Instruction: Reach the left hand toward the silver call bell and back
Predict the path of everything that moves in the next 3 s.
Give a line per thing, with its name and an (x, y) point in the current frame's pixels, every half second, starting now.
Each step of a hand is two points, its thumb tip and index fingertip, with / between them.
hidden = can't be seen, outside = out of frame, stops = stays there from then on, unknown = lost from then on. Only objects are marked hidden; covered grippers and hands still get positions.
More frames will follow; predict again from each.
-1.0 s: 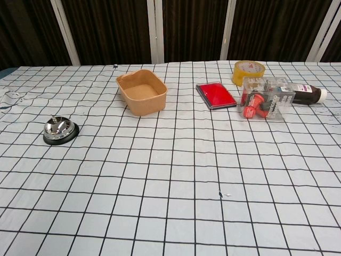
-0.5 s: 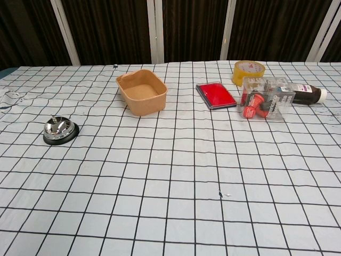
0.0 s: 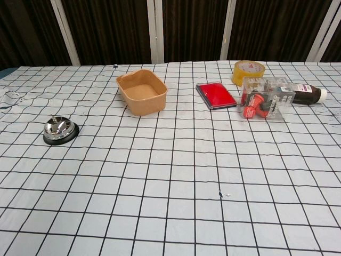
left robot hand: outside (0, 93)/(9, 74) (35, 107)/(62, 91) (61, 120)/(86, 102) (64, 131)/(88, 114) (51, 112)/(76, 95) (0, 52)/(22, 32)

